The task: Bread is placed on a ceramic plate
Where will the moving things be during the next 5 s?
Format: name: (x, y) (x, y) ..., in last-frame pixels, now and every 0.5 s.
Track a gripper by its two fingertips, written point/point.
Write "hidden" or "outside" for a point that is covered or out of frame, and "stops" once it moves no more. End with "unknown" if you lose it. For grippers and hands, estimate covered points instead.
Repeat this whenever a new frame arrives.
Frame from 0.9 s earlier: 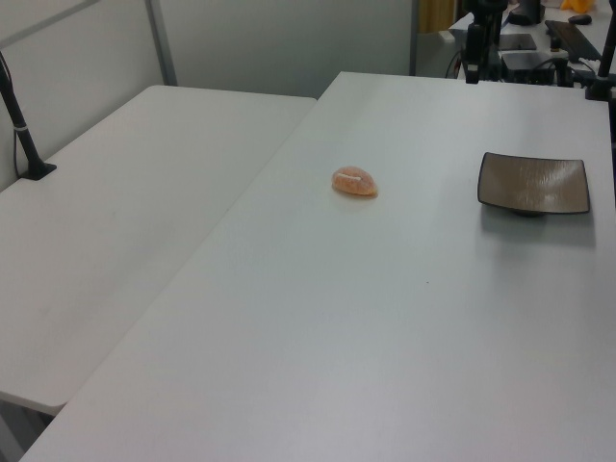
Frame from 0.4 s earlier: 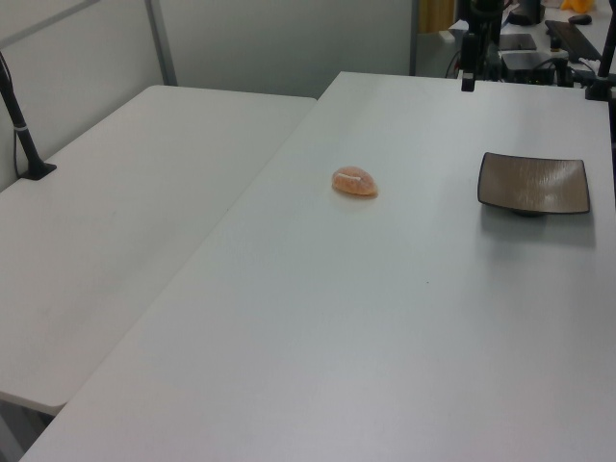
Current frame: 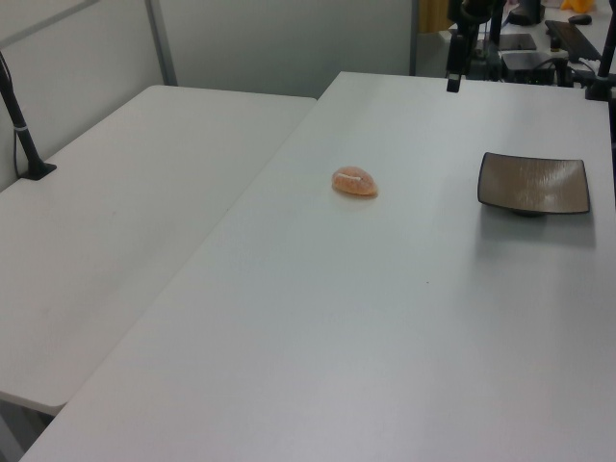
bread roll: (354, 182) (354, 182) (354, 182) (354, 182) (354, 182) (354, 182) (351, 182) (346, 176) (360, 133) (404, 130) (460, 142)
gripper: (461, 75)/(451, 92) (421, 92)/(410, 110) (376, 131)/(357, 151) (361, 160)/(343, 183) (360, 167)/(343, 190) (362, 167)/(345, 190) (357, 174)/(346, 190) (350, 170)/(344, 177) (368, 124)/(362, 131) (411, 122)/(406, 129) (464, 132)/(460, 139)

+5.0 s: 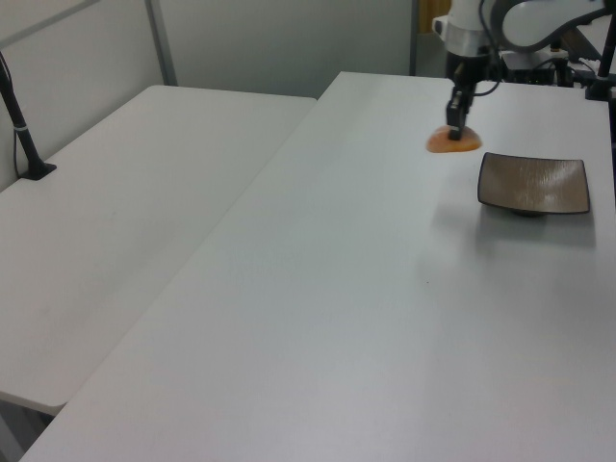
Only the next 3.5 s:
bread roll: (453, 140) (520, 160) (528, 183) (538, 188) stops
gripper: (458, 131)/(454, 138) (522, 150)/(518, 157) (531, 164)/(524, 175) (534, 155)/(519, 176) (510, 121)/(494, 140) (480, 73)/(463, 88) (472, 68)/(460, 86) (473, 73)/(463, 92)

